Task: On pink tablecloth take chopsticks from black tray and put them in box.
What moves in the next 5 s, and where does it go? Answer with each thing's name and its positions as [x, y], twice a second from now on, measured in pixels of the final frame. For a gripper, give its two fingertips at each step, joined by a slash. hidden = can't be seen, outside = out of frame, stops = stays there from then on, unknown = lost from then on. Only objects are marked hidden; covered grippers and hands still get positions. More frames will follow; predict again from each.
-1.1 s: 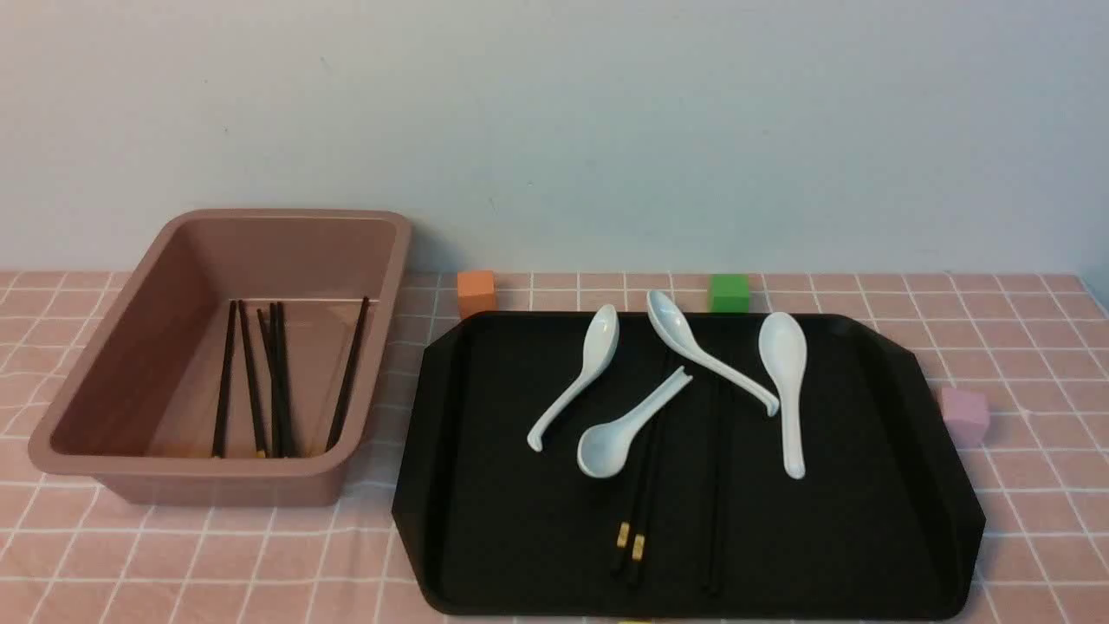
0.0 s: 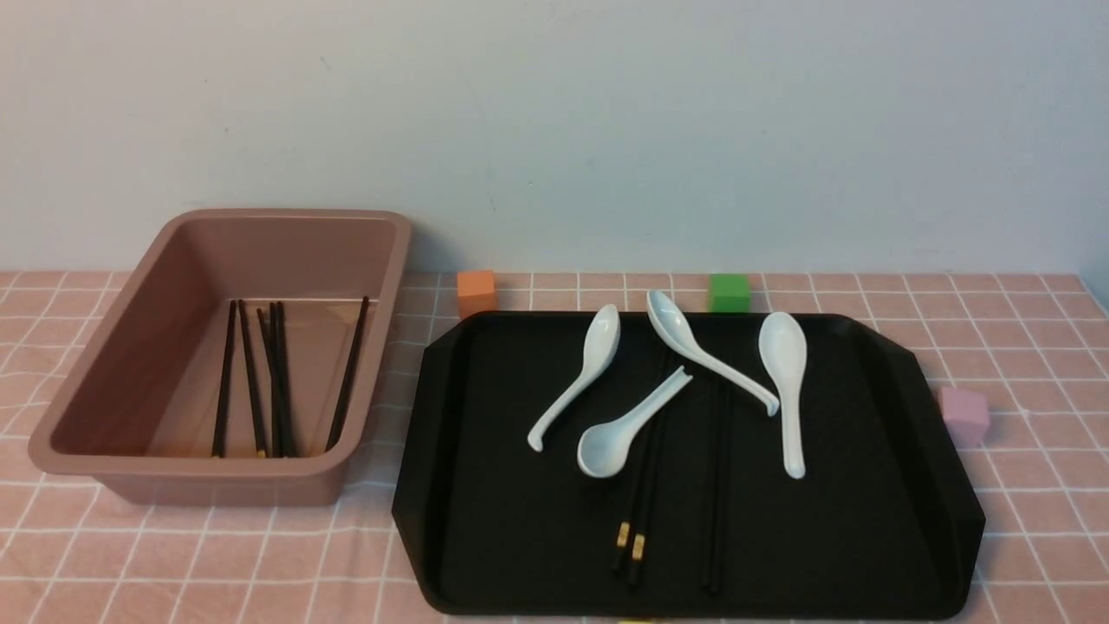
plain black chopsticks: [717, 465] [717, 465] [717, 465] [717, 465] [717, 465] [717, 465] [724, 469] [735, 478] [725, 475] [574, 395] [422, 316]
white ceramic spoon: [700, 348] [700, 348] [700, 348] [700, 348] hidden [700, 348] [698, 350] [694, 352] [689, 354] [672, 357] [654, 359]
robot's right gripper: outside outside [1095, 538]/[1102, 538] [853, 501]/[857, 502] [658, 453]/[682, 453] [683, 467]/[738, 472] [665, 483]/[717, 492] [687, 491]/[712, 495] [725, 508]/[742, 509] [731, 475]/[750, 475] [508, 345]/[526, 346]

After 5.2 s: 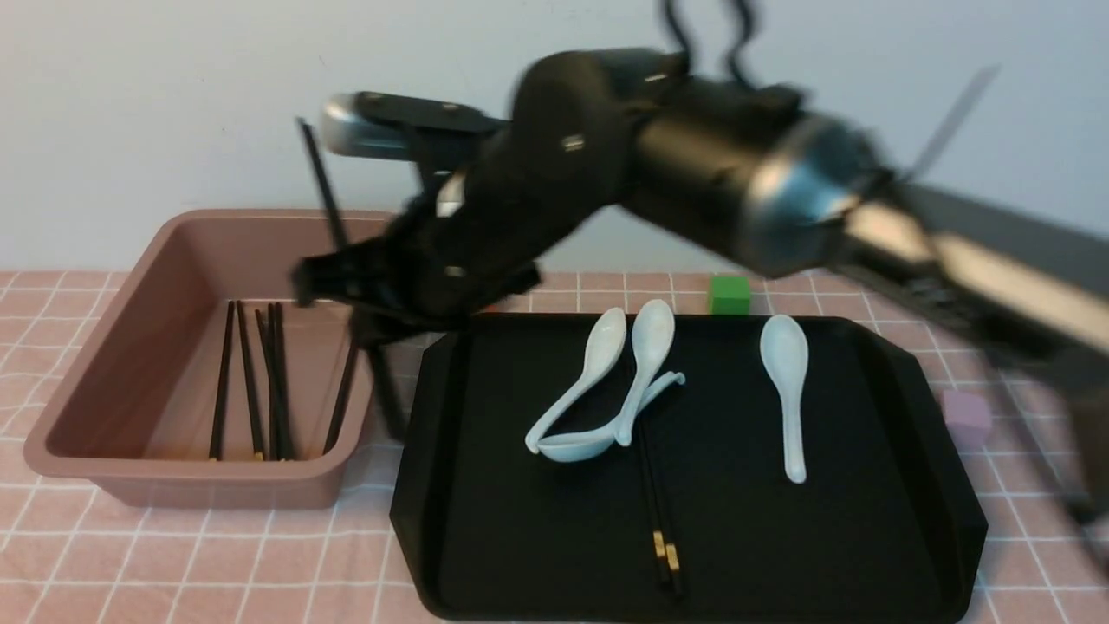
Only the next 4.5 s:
plain black chopsticks: [352, 279] [271, 331] [239, 380] stops
robot's right gripper: [327, 301]/[345, 302] [257, 282]/[307, 287] [358, 175]/[415, 164] [638, 209]/[638, 209] [841, 185]/[842, 185] outside outside stops

